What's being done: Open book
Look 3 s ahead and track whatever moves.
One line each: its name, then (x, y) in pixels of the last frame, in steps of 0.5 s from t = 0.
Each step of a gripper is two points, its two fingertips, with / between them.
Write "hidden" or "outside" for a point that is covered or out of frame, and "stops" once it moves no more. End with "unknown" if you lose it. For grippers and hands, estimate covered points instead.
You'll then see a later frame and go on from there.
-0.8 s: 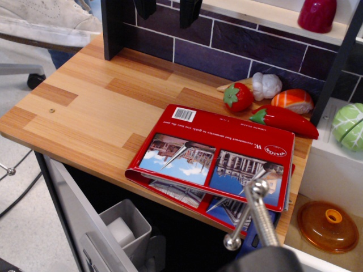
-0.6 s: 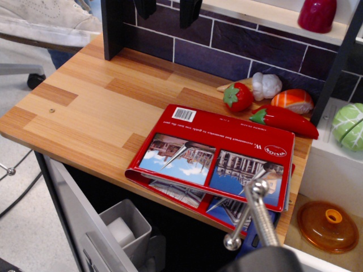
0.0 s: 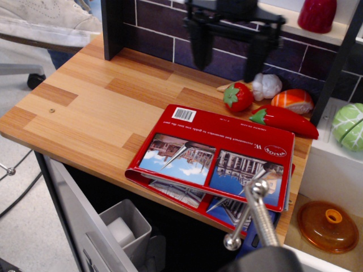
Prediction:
red spiral-bound book: (212, 164) (212, 164) (212, 164) (212, 164) (211, 162) (208, 157) (193, 146)
black robot gripper: (201, 69)/(249, 81) (258, 115)/(309, 133) (268, 134)/(311, 151) (268, 142)/(305, 162) (256, 123)/(295, 150) (217, 80)/(259, 112) (136, 24)/(175, 55)

